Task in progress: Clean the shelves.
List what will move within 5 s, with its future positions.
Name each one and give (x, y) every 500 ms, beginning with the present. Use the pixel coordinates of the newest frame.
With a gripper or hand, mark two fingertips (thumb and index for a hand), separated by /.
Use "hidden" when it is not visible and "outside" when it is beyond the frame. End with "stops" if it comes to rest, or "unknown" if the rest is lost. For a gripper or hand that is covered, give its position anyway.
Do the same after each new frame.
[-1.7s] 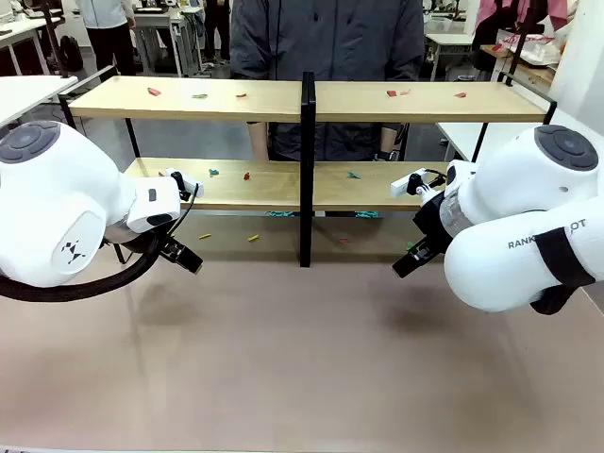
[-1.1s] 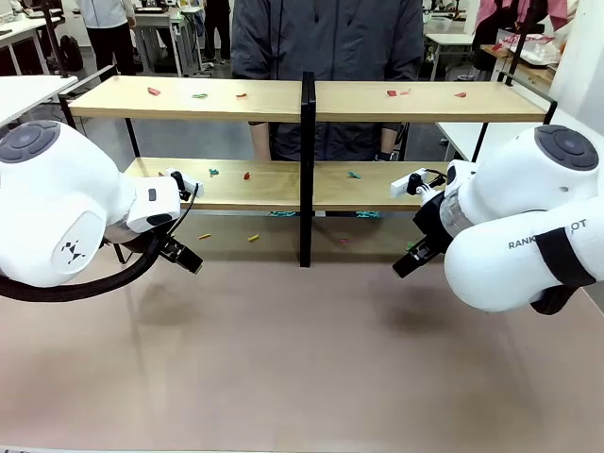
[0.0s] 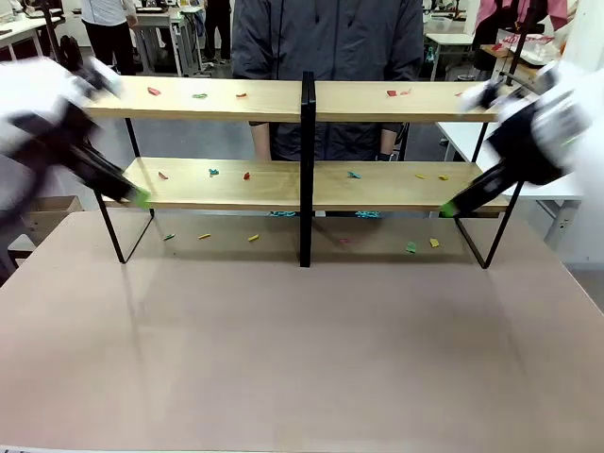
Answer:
turquoise microfiber duster: (283, 213) (288, 193) (293, 172) hidden hidden hidden (256, 0) (239, 11) (227, 26) (228, 31) (232, 30)
hand on the left: (276, 192)/(269, 203) (282, 170)/(276, 184) (289, 148)/(284, 164) outside outside outside (274, 5)/(257, 1) (280, 12)/(263, 6) (281, 16)/(264, 10) stops
robot's left gripper: (147, 208)/(122, 181) outside outside (9, 81)/outside (10, 84)/outside (13, 87)/outside (16, 95)/outside (15, 94)/outside (19, 95)/(2, 81) (113, 28)/(115, 71) (159, 38)/(159, 87)
robot's right gripper: (468, 190)/(435, 212) (598, 127)/(567, 156) outside/(602, 128) outside outside outside outside stops

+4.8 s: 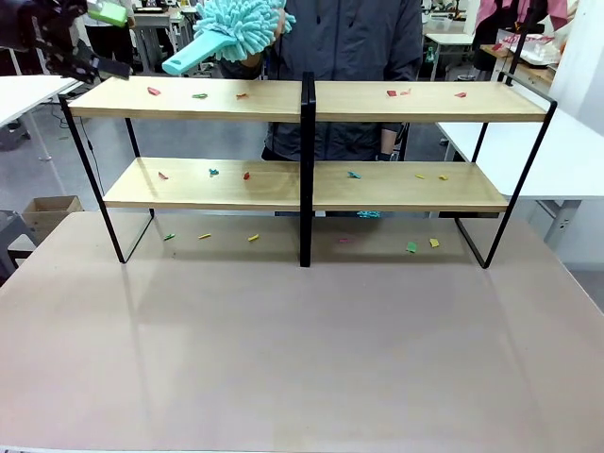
turquoise microfiber duster: (229, 30) (235, 30) (241, 30) (208, 25) (149, 17) (90, 8) hidden hidden hidden hidden (19, 177)
turquoise microfiber duster: (369, 213) (370, 213) (371, 213) (373, 213) (377, 213) (381, 213) (374, 213) hidden (354, 208) (343, 187) (330, 160)
hand on the left: (283, 13)/(266, 11) (287, 14)/(271, 11) (290, 15)/(276, 11) (297, 42)/(284, 42) (305, 88)/(294, 93) (314, 133)/(304, 145) (278, 183)/(271, 196) (270, 203)/(263, 213) (288, 211)/(281, 215) (300, 177)/(294, 183) (310, 132)/(306, 143)
hand on the right: (376, 189)/(379, 202) (376, 189)/(380, 202) (377, 189)/(381, 202) (380, 190)/(384, 203) (384, 191)/(388, 203) (388, 192)/(393, 204) (384, 201)/(390, 213) (377, 210)/(386, 217) (376, 210)/(384, 217) (389, 200)/(395, 210) (405, 189)/(410, 202)
robot's left gripper: (123, 23)/(128, 72) (215, 31)/(208, 84) (227, 28)/(223, 67) (230, 38)/(228, 57) (230, 44)/(229, 52) (155, 13)/(156, 22) outside outside outside outside outside

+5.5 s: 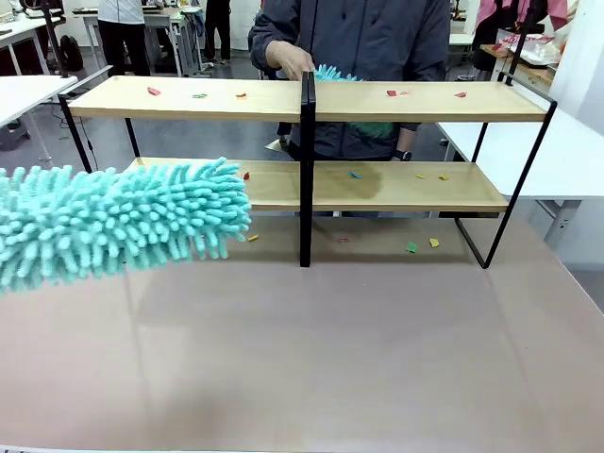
turquoise microfiber duster: (52, 236) (90, 272) (146, 245) (116, 253) (104, 257) (104, 258) (14, 241) (34, 230) (125, 223) (183, 215) (195, 202)
turquoise microfiber duster: (344, 96) (323, 132) (332, 135) (379, 138) (420, 141) (457, 144) (436, 142) (361, 149) (294, 193) hidden hidden
blue paper scrap: (354, 175) (354, 175) (354, 175) (398, 179) hidden hidden (505, 243) stops
yellow paper scrap: (444, 177) (444, 177) (444, 177) (444, 177) hidden hidden (493, 240) stops
hand on the left: (313, 69)/(309, 81) (336, 79)/(330, 91) (343, 84)/(338, 95) (379, 91)/(374, 102) (409, 103)/(408, 115) (437, 119)/(441, 133) (411, 117)/(414, 132) (345, 136)/(342, 150) (292, 175)/(286, 187) (284, 188)/(277, 200) (281, 199)/(275, 211)
hand on the right: (388, 176)/(391, 191) (385, 175)/(388, 189) (391, 175)/(394, 189) (400, 170)/(403, 184) (405, 169)/(408, 184) (407, 172)/(410, 186) (406, 172)/(409, 186) (408, 175)/(411, 189) (394, 186)/(398, 200) (391, 198)/(396, 211) (390, 203)/(396, 216)
robot's left gripper: outside outside (71, 269)/(73, 272) (63, 269)/(66, 272) (63, 269)/(66, 272) (1, 276)/(7, 280) outside outside (91, 244)/(92, 248) (177, 238)/(174, 241) (160, 219)/(157, 222)

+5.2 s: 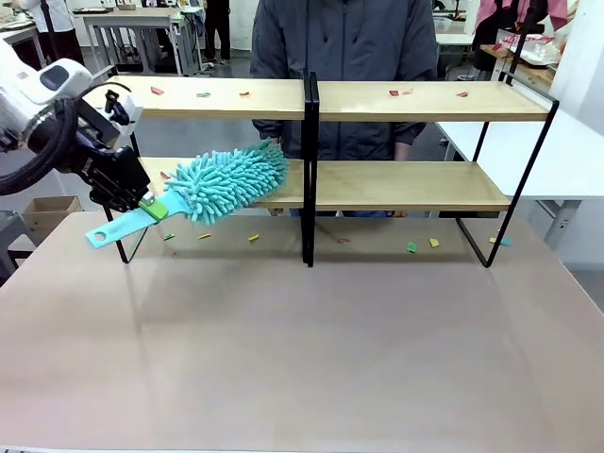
turquoise microfiber duster: (188, 195) (201, 191) (150, 201) (88, 178) (101, 192) (71, 203) hidden hidden hidden hidden (6, 129)
turquoise microfiber duster: hidden (292, 193) (317, 186) (356, 55) (346, 44) (352, 57) (382, 59) (429, 59) (484, 59) (483, 53) (458, 34)
pink paper scrap: (165, 175) hidden hidden (99, 226) hidden hidden hidden (99, 226) stops
red paper scrap: (394, 93) (394, 93) (394, 93) (394, 93) (394, 93) (394, 93) (407, 93) (419, 93) hidden (483, 179) (483, 179)
red paper scrap: (462, 94) (462, 94) (462, 94) (462, 94) (462, 94) (462, 94) (462, 94) (462, 94) hidden hidden (516, 220)
hand on the left: (282, 203)/(277, 214) (290, 181)/(285, 193) (304, 154)/(298, 166) (334, 40)/(332, 55) (351, 16)/(357, 38) (369, 20)/(374, 37) (389, 20)/(392, 34) (422, 24)/(421, 38) (459, 32)/(454, 47) (451, 30)/(447, 45) (426, 21)/(425, 36)
hand on the right: (390, 204)/(396, 216) (391, 188)/(396, 202) (405, 180)/(409, 194) (408, 179)/(412, 193) stops
robot's left gripper: (162, 217)/(159, 220) (194, 213)/(190, 215) (131, 230)/(125, 232) (55, 205)/(48, 207) (88, 214)/(81, 215) (40, 238)/(40, 240) outside outside outside outside outside

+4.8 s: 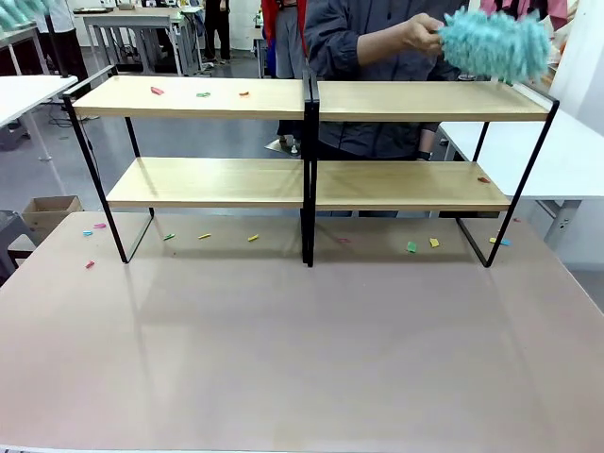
turquoise microfiber duster: (0, 5) (14, 316) (107, 327) (201, 337) (280, 344) (302, 335) (330, 338) (335, 308) (340, 285) (342, 270) (358, 267)
turquoise microfiber duster: (477, 42) (431, 21) (378, 83) (325, 146) (283, 196) hidden hidden hidden hidden (317, 19) (275, 23)
hand on the left: (444, 26)/(442, 41) (398, 13)/(400, 28) (358, 73)/(357, 87) (317, 133)/(314, 146) (284, 182)/(278, 195) (277, 188)/(270, 201) (273, 195)/(266, 207) (276, 188)/(269, 200) (286, 160)/(280, 172) (285, 61)/(286, 75) (255, 19)/(261, 34)
hand on the right: (412, 178)/(416, 193) (409, 179)/(412, 193) (404, 181)/(408, 195) (399, 183)/(403, 197) (395, 187)/(399, 200) (390, 198)/(396, 210) (390, 204)/(395, 216) (391, 197)/(395, 210) (394, 188)/(397, 201) stops
robot's left gripper: outside outside outside (73, 384)/(76, 386) (258, 361)/(253, 363) (263, 363)/(258, 365) (316, 370)/(310, 371) (333, 342)/(326, 343) (342, 314)/(335, 316) (341, 299)/(335, 300) (356, 298)/(350, 299)

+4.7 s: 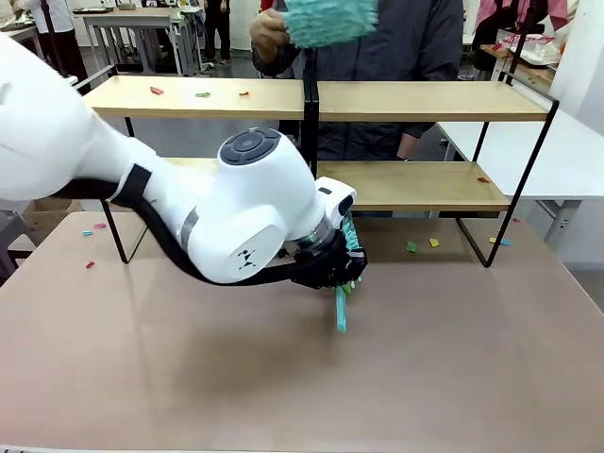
turquoise microfiber duster: (343, 264) (368, 268) (393, 272) (422, 286) (431, 305) (396, 301) (341, 282) (286, 262) (259, 259) (92, 165) (10, 55)
turquoise microfiber duster: (317, 19) (246, 26) (176, 33) (154, 23) (225, 98) (270, 161) (273, 173) (275, 185) (275, 167) (268, 191) (184, 191)
red paper scrap: (157, 91) hidden hidden (124, 216) (124, 216) hidden hidden hidden hidden (124, 216) hidden
green paper scrap: (203, 94) hidden hidden (43, 247) stops
orange paper scrap: (244, 93) hidden hidden (60, 238) stops
green paper scrap: hidden hidden (169, 237) (169, 237) (169, 237) hidden hidden hidden (169, 237) (169, 237) (109, 232)
yellow paper scrap: hidden hidden (204, 236) (204, 236) (204, 236) (204, 236) (204, 236) (204, 236) (204, 236) (204, 236) (125, 229)
green paper scrap: (412, 247) (417, 247) (422, 247) (458, 260) (497, 283) (509, 293) stops
yellow paper scrap: (434, 243) (434, 243) (434, 243) hidden hidden hidden hidden (483, 271) stops
hand on the left: (284, 21)/(288, 37) (236, 17)/(243, 31) (187, 14)/(199, 26) (180, 8)/(190, 19) (226, 79)/(226, 91) (253, 133)/(248, 145) (256, 140)/(251, 151) (259, 146)/(254, 156) (273, 134)/(265, 141) (276, 147)/(266, 150) (221, 153)/(210, 155)
robot's left gripper: (346, 290)/(340, 291) (369, 301)/(363, 302) (396, 307)/(390, 308) (416, 316)/(410, 316) (406, 331)/(401, 329) (383, 356)/(380, 353) (287, 322)/(284, 320) (238, 303)/(235, 301) (228, 303)/(226, 302) outside outside

